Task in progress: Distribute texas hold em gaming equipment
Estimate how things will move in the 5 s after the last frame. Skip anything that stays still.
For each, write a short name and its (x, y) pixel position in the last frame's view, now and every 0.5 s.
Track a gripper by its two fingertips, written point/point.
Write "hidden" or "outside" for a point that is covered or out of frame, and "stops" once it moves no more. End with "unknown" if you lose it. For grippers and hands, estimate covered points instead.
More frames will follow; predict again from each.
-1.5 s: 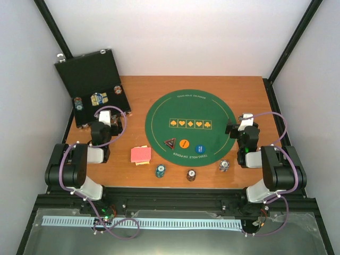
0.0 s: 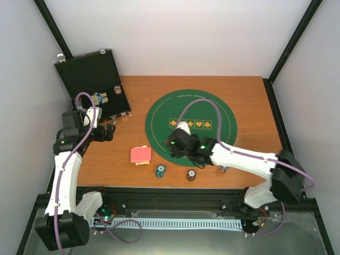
black and red triangular marker: (170, 143) hidden hidden hidden hidden hidden hidden (156, 134) stops
robot's right gripper: (171, 145)/(189, 139) (163, 152)/(176, 147) (167, 150)/(178, 147) (167, 147)/(174, 145) (166, 145)/(173, 143) (157, 140)/(163, 137) (160, 142)/(171, 138) (194, 154)/(206, 153) (200, 154)/(209, 154) (197, 152)/(205, 152) (193, 142)/(199, 142)

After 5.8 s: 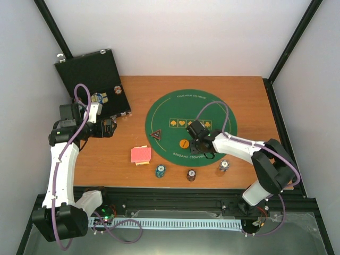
orange round button: (184, 143) (184, 143) (184, 143) (184, 143) (184, 143) (184, 143) (184, 143) hidden hidden (194, 142) (194, 142)
robot's right gripper: (194, 148)/(201, 147) (193, 150)/(198, 149) (193, 144)/(196, 144) (189, 128)/(193, 128) (184, 112)/(187, 112) (180, 110)/(186, 109) (173, 138)/(179, 136) (179, 144)/(184, 142) (189, 147)/(194, 145) (208, 146)/(214, 145) (186, 136)/(192, 135)

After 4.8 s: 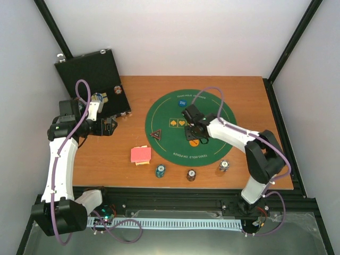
orange round button: (194, 142) hidden hidden (211, 144) hidden hidden hidden (214, 143) stops
robot's right gripper: (190, 135)/(197, 134) (188, 140)/(192, 139) (202, 145)/(206, 145) (204, 141)/(208, 141) (209, 144)/(212, 144) (208, 145)/(213, 144) (163, 164)/(177, 157) (154, 172)/(167, 164) (153, 174)/(165, 166) (156, 173)/(167, 166) (156, 174)/(165, 167)

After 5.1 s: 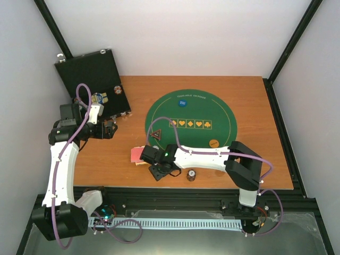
robot's right gripper: (156, 174)/(165, 168) (156, 174)/(163, 169) (155, 171)/(162, 167) (158, 134)/(165, 132) (163, 132)/(169, 130) (162, 135)/(168, 133) (158, 136)/(166, 133) (159, 132)/(169, 127) (150, 168)/(161, 159) (153, 174)/(165, 165) (153, 175)/(163, 168)

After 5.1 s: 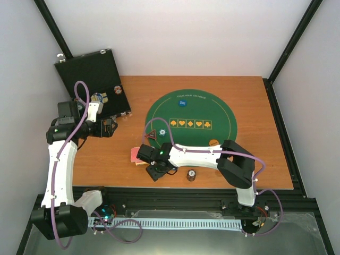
robot's right gripper: (153, 175)/(163, 168) (155, 175)/(163, 169) (156, 174)/(162, 170) (153, 168)/(160, 163) (170, 120)/(177, 117) (187, 105)/(194, 105) (189, 108)/(195, 108) (186, 109)/(198, 108) (179, 114)/(193, 111) (154, 167)/(167, 159) (150, 173)/(163, 165)

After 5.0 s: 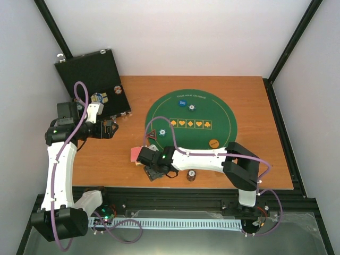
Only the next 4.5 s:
robot's right gripper: (150, 173)/(163, 165) (154, 174)/(165, 167) (155, 174)/(163, 169) (156, 174)/(163, 170) (159, 166)/(166, 162) (199, 154)/(207, 154) (208, 154)/(215, 154) (206, 154)/(213, 154) (208, 151)/(215, 152) (205, 152)/(218, 152)

